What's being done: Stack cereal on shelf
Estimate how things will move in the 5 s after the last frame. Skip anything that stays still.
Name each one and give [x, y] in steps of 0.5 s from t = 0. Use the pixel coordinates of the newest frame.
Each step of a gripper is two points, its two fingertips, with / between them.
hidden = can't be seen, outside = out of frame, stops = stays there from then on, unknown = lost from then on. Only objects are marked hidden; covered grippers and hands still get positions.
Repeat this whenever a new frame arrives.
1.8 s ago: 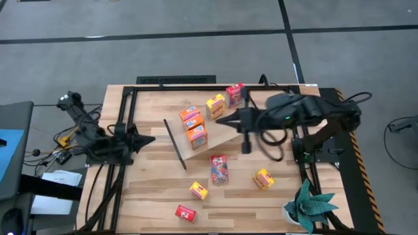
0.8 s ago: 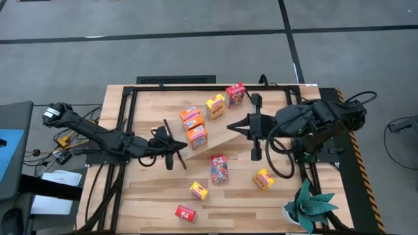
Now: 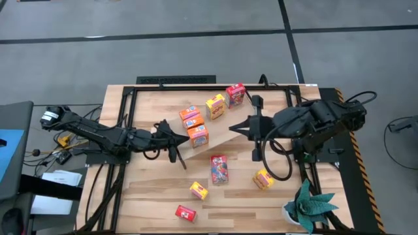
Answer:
robot's left gripper: [189, 137]/[189, 137] [189, 141]/[189, 141] [189, 142]/[189, 142] [188, 141]/[188, 141] [188, 140]/[188, 140] [189, 136]/[189, 136] [190, 137]/[190, 137] [184, 140]/[184, 140] [181, 140]/[181, 140] stops
robot's right gripper: [230, 130]/[230, 129] [226, 135]/[226, 134] [211, 144]/[211, 143] [209, 136]/[209, 135] [212, 137]/[212, 136] [222, 133]/[222, 132] [254, 142]/[254, 141] [272, 170]/[277, 160] [267, 178]/[276, 168] [263, 180]/[273, 170] [264, 180]/[273, 170]

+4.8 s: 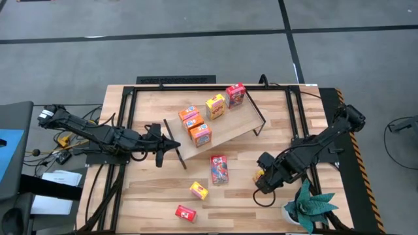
yellow cereal box: [263, 179] [258, 173] [253, 167] [246, 157] [239, 141] [231, 124] [227, 119] [227, 121] stops
robot's right gripper: [263, 181]/[273, 170] [266, 179]/[272, 171] [258, 172]/[262, 166] [255, 152]/[257, 146] [250, 127]/[250, 121] [239, 116]/[237, 109] [234, 121]/[231, 114] [233, 121]/[230, 114] [234, 122]/[229, 113] [232, 119]/[228, 109] [236, 118]/[236, 115]

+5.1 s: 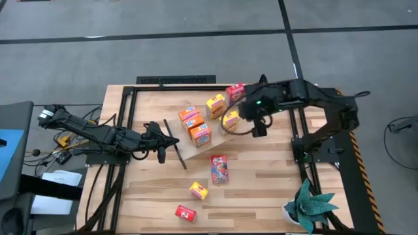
yellow cereal box: [229, 123] [227, 122] [225, 121] [221, 120] stops
robot's right gripper: [239, 117]/[239, 117] [236, 122]/[236, 121] [229, 128]/[229, 128] [225, 127]/[225, 126] [228, 123]/[228, 122] [228, 121]/[228, 120] [219, 118]/[219, 118] [207, 122]/[207, 122] [208, 123]/[208, 122] [211, 121]/[211, 121] [214, 119]/[214, 119]

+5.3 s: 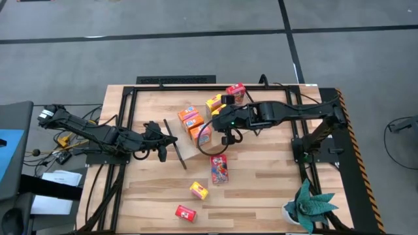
robot's right gripper: [214, 119]/[214, 118] [213, 118]/[213, 117] [238, 100]/[238, 100] [237, 102]/[237, 102] [231, 106]/[231, 106] [231, 105]/[232, 104] [237, 116]/[237, 115] [230, 158]/[230, 158] [222, 174]/[222, 174] [224, 177]/[225, 177] [229, 178]/[229, 178]

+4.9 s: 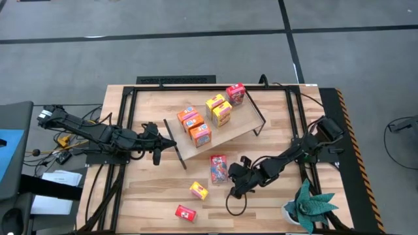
robot's right gripper: [229, 177]/[229, 177] [227, 175]/[227, 175] [226, 175]/[226, 175] [225, 175]/[225, 175] [225, 174]/[225, 174] [226, 174]/[226, 174] [230, 176]/[230, 175] [235, 187]/[235, 186] [234, 164]/[234, 158] [233, 154]/[233, 152] [232, 162]/[232, 161]

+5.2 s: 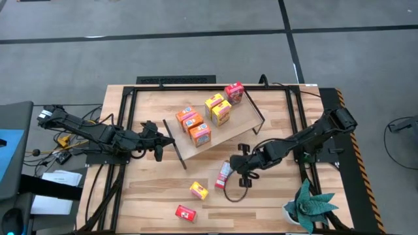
red cereal box: [223, 175] [223, 175] [223, 175] [224, 175] [226, 176] [227, 177] [227, 177] [227, 177] [226, 176] [227, 180] [232, 170]
robot's right gripper: [233, 170]/[233, 168] [231, 177]/[229, 172] [233, 175]/[224, 164] [231, 176]/[222, 167] [235, 179]/[228, 168] [248, 178]/[245, 165] [242, 180]/[240, 167] [240, 180]/[236, 168] [237, 178]/[233, 167] [237, 178]/[235, 172] [243, 168]/[241, 162]

